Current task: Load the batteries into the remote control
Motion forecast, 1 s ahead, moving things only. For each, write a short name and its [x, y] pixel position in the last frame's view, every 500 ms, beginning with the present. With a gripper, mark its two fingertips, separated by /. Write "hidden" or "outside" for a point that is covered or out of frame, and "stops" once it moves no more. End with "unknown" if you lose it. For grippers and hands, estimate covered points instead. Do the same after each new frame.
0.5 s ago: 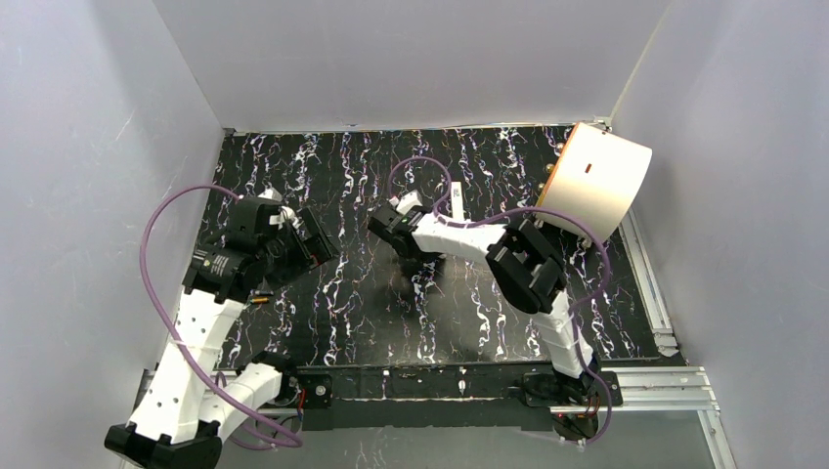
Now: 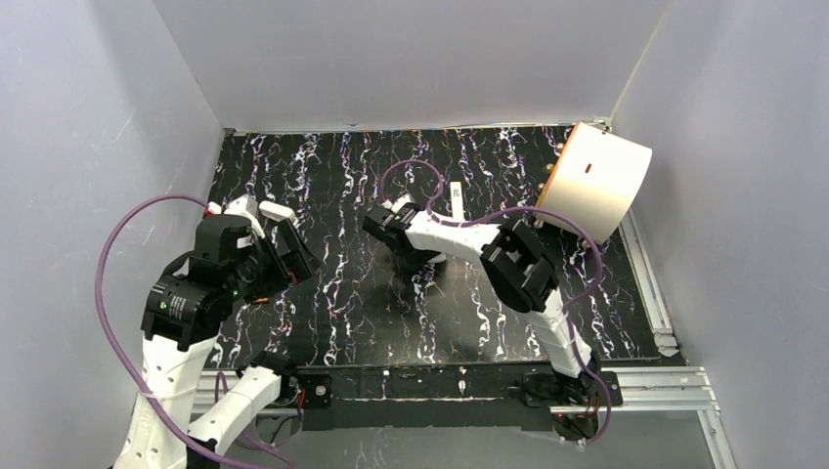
robot's left gripper: [285, 280]/[321, 262] [282, 268]/[318, 254] [223, 251]/[265, 242]
robot's right gripper: [427, 261]/[447, 249] [452, 235]/[486, 229] [573, 197]/[629, 198]

